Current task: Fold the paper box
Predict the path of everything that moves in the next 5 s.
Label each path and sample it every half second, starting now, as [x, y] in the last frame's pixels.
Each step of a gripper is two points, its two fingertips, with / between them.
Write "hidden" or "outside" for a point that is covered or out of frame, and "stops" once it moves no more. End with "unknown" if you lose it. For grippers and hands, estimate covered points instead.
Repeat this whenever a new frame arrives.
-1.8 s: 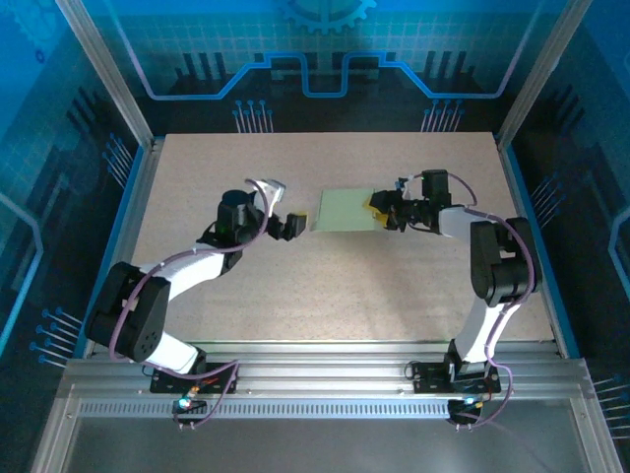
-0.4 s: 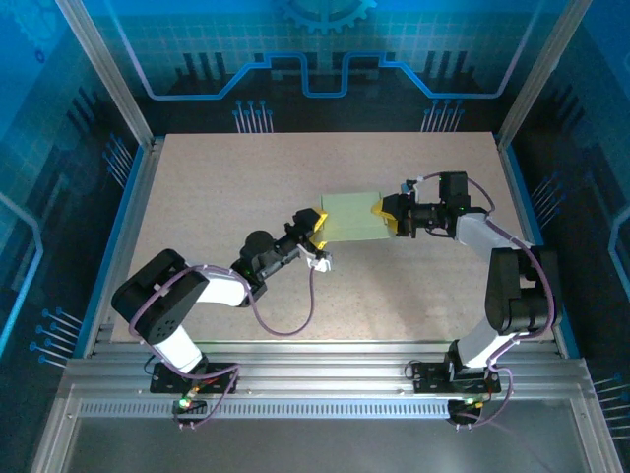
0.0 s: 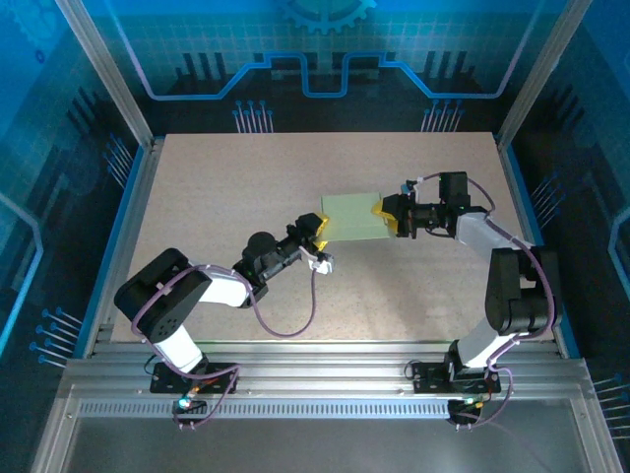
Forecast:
light green paper box: [355, 217] [351, 218] [335, 233] [333, 232] [332, 229] [332, 228] [332, 228] [329, 233] [332, 241] [339, 248] [341, 249]
robot's left gripper: [327, 218]/[329, 229] [326, 218]/[329, 230] [318, 234]/[323, 249] [313, 236]/[319, 248] [310, 233]/[316, 245] [311, 232]/[316, 244] [311, 231]/[316, 243] [307, 233]/[316, 249] [316, 242]/[327, 252] [322, 248]/[332, 259] [323, 247]/[333, 258]
robot's right gripper: [373, 211]/[376, 221] [379, 202]/[385, 221] [393, 202]/[414, 209] [381, 224]/[404, 220] [361, 224]/[374, 219] [348, 217]/[356, 212] [353, 216]/[353, 216] [347, 222]/[347, 222] [357, 224]/[357, 223] [363, 228]/[363, 228] [364, 228]/[364, 228]

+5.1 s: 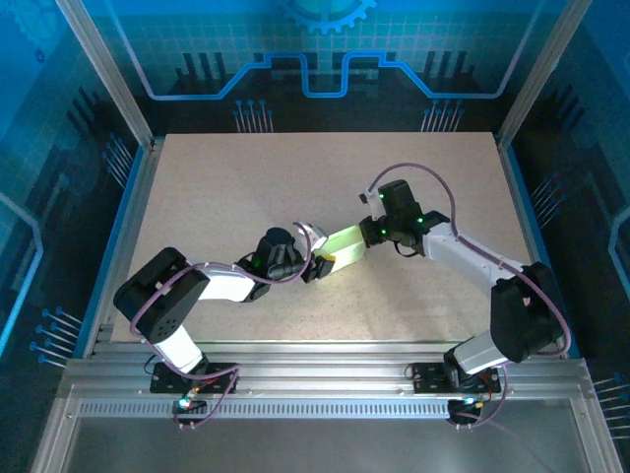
robot's left gripper: [323, 246]/[333, 258] [311, 243]/[331, 262] [294, 245]/[318, 267] [284, 236]/[306, 241] [298, 236]/[310, 239] [303, 241]/[311, 242] [302, 242]/[315, 244] [302, 247]/[310, 249] [306, 247]/[308, 247] [308, 245]/[309, 245] [309, 240]/[309, 240]

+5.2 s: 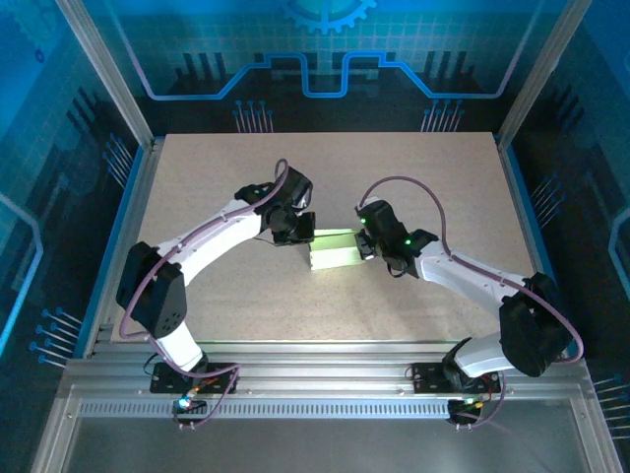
light green paper box: [337, 249] [339, 251] [343, 251] [348, 250] [349, 250] [352, 249] [354, 255] stops
robot's left gripper: [309, 239]/[309, 239] [311, 246]/[311, 246] [313, 248]/[313, 248] [317, 245]/[317, 245] [318, 244]/[318, 244] [315, 244]/[323, 245] [313, 254]/[333, 259] [313, 255]/[331, 258] [315, 256]/[339, 260] [316, 251]/[338, 246] [319, 255]/[332, 249]
robot's right gripper: [368, 234]/[368, 234] [370, 234]/[370, 234] [371, 237]/[371, 237] [361, 243]/[383, 236] [361, 224]/[388, 221] [365, 233]/[382, 235] [368, 230]/[384, 233] [368, 229]/[380, 231] stops

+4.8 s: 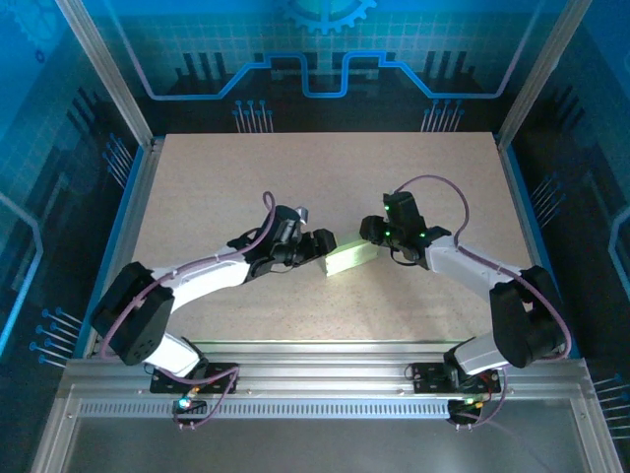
light green paper box: [349, 254] [349, 252] [349, 250] [348, 249] [346, 253] [346, 253] [347, 253] [348, 254] [331, 222] [313, 208] [308, 208]
robot's left gripper: [316, 252]/[334, 244] [321, 254]/[331, 249] [323, 251]/[331, 246] [316, 253]/[334, 246] [314, 235]/[342, 235] [331, 224]/[346, 251] [330, 246]/[335, 262] [331, 247]/[335, 259] [316, 218]/[321, 231] [299, 206]/[303, 219] [298, 211]/[312, 241]
robot's right gripper: [366, 227]/[377, 230] [364, 229]/[381, 233] [367, 230]/[378, 232] [367, 230]/[379, 233] [366, 230]/[395, 238] [390, 236]/[415, 250] [394, 237]/[418, 251] [394, 240]/[418, 255] [395, 240]/[419, 255] [396, 243]/[419, 257] [400, 235]/[426, 249]

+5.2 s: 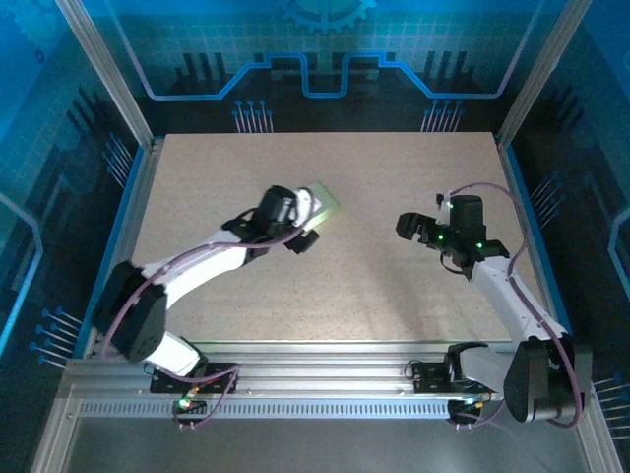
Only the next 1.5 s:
robot's left gripper: [286, 206]/[311, 231] [217, 230]/[251, 234] [210, 230]/[242, 232] [207, 219]/[239, 220]
robot's right gripper: [402, 223]/[432, 232] [416, 222]/[452, 221] [412, 226]/[445, 224] [410, 223]/[443, 220]

